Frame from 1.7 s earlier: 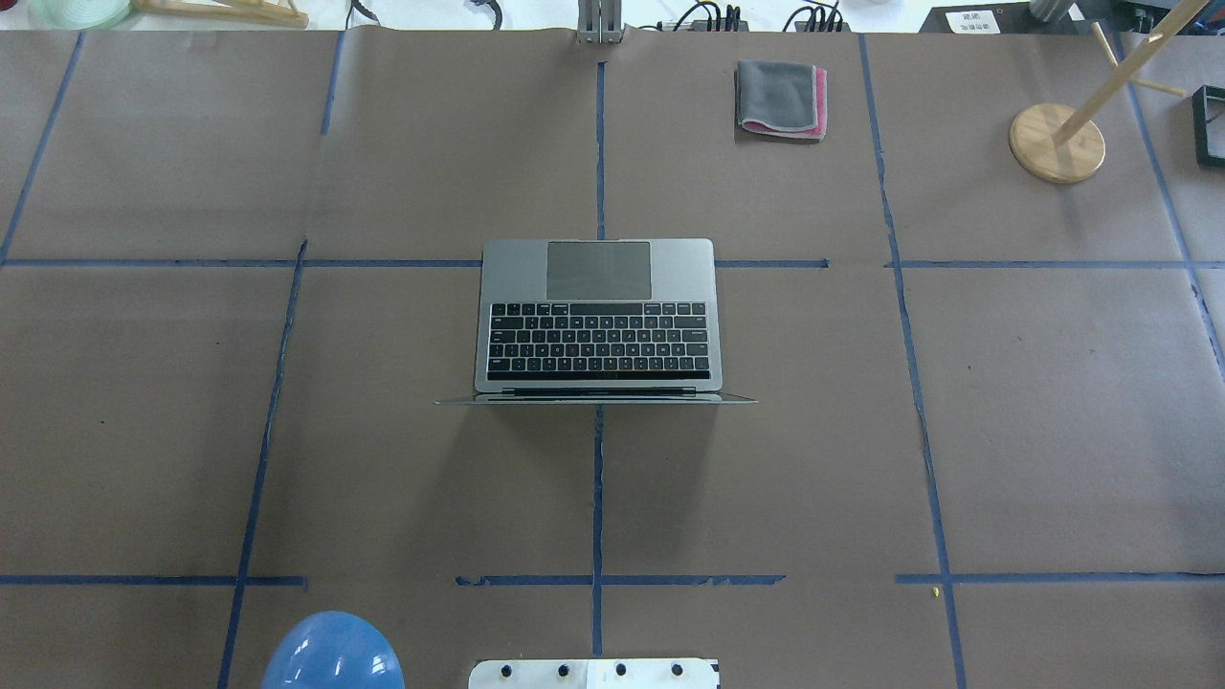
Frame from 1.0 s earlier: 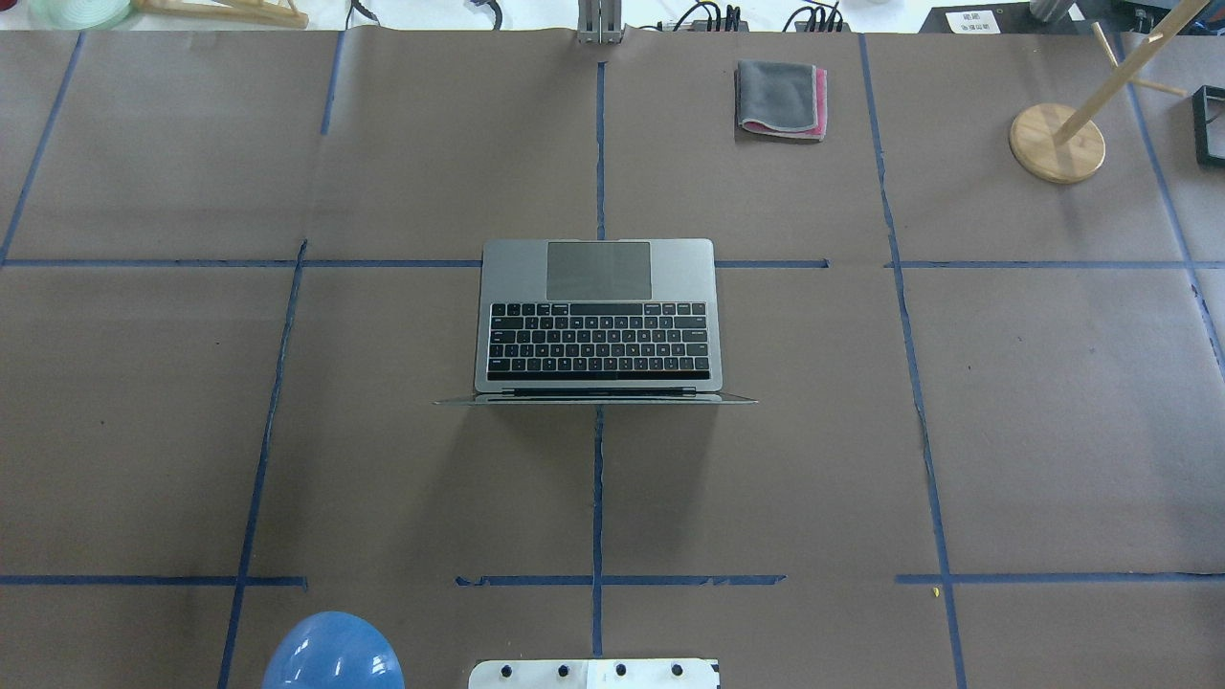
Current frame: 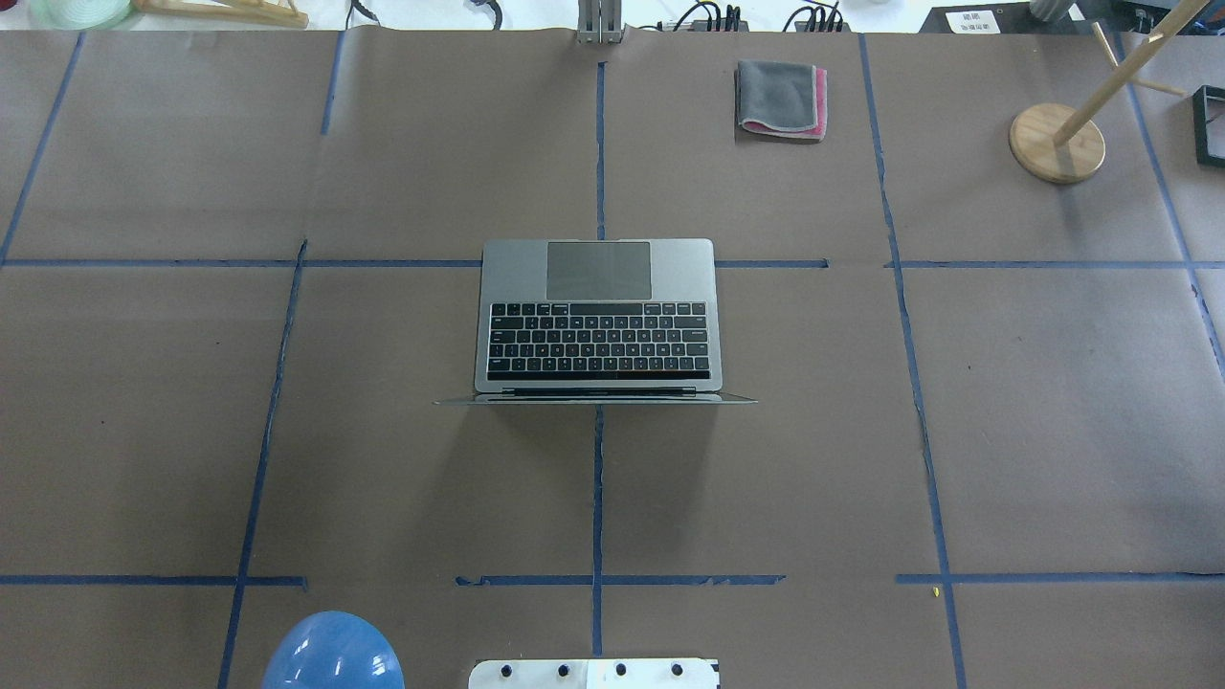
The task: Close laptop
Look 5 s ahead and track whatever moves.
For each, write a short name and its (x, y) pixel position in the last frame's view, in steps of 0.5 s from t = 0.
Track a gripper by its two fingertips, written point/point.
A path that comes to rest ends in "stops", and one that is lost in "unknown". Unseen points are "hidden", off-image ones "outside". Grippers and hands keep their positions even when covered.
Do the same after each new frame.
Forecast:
robot's left gripper: outside outside outside (3, 291)/(61, 306) (107, 327)/(163, 335) (227, 389)/(283, 399) (332, 431)/(381, 446) (416, 470)/(443, 480) (470, 475)/(470, 475) (477, 467)/(477, 467) (474, 441)/(474, 441)
robot's right gripper: outside outside (1145, 318)/(1199, 300) (1046, 341)/(1100, 329) (939, 396)/(988, 386) (858, 472)/(904, 457) (794, 501)/(834, 485) (751, 488)/(773, 481) (708, 457)/(708, 457) (696, 441)/(696, 441) (702, 410)/(702, 410)

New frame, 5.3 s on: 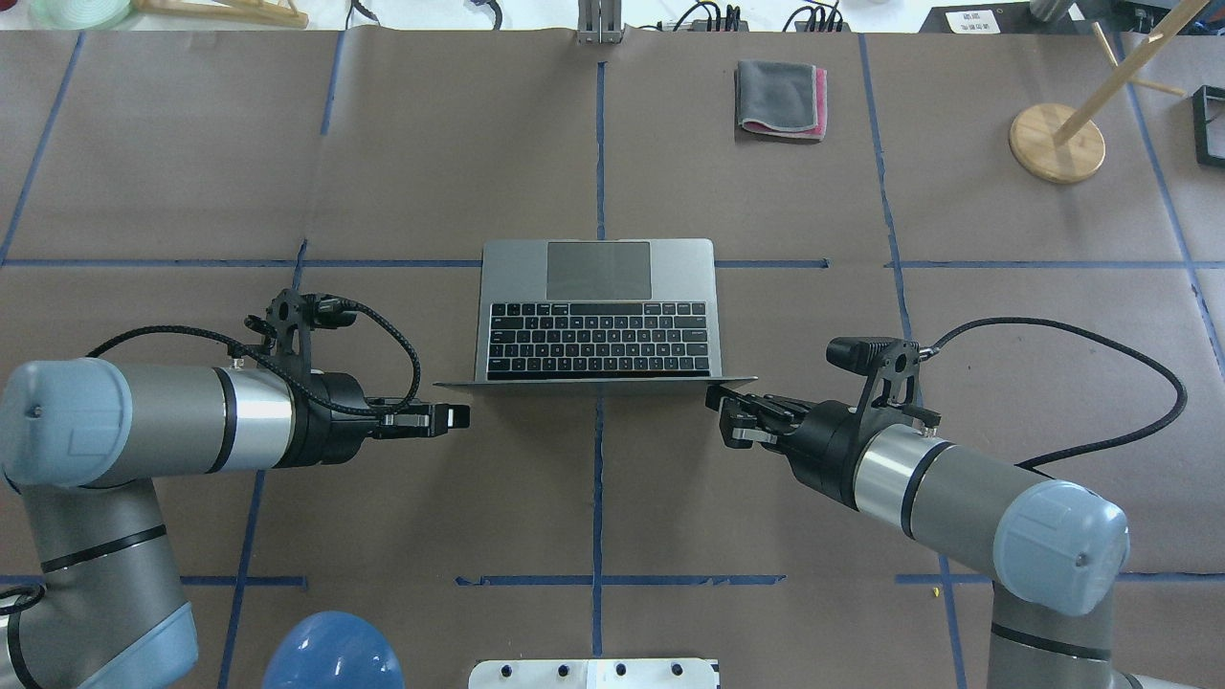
robot's left gripper: (467, 415)/(468, 415) (478, 377)/(478, 377) (470, 351)/(470, 351) (468, 337)/(468, 337) (475, 320)/(475, 320) (482, 306)/(482, 306) (486, 305)/(486, 305) (482, 305)/(482, 305) (446, 308)/(488, 302) (358, 313)/(428, 302) (185, 313)/(266, 326)
robot's right gripper: (710, 394)/(710, 394) (720, 374)/(721, 374) (712, 346)/(712, 346) (726, 318)/(726, 318) (722, 296)/(722, 296) (711, 283)/(712, 283) (703, 286)/(703, 286) (702, 299)/(715, 301) (705, 304)/(768, 311) (753, 308)/(825, 302) (897, 294)/(969, 274)

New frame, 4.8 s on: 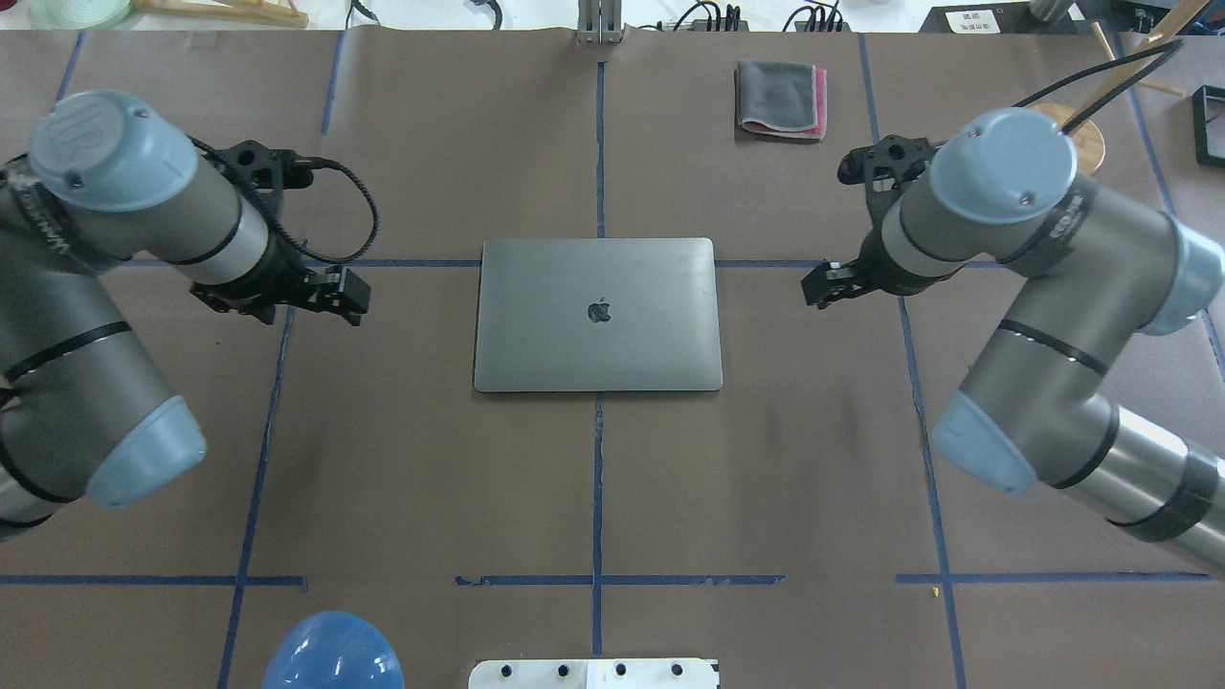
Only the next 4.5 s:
robot's left gripper: (281, 317)/(359, 318) (38, 292)/(119, 316) outside outside outside outside outside stops
robot's right gripper: (818, 303)/(891, 289) (1028, 286)/(1097, 257) outside outside stops

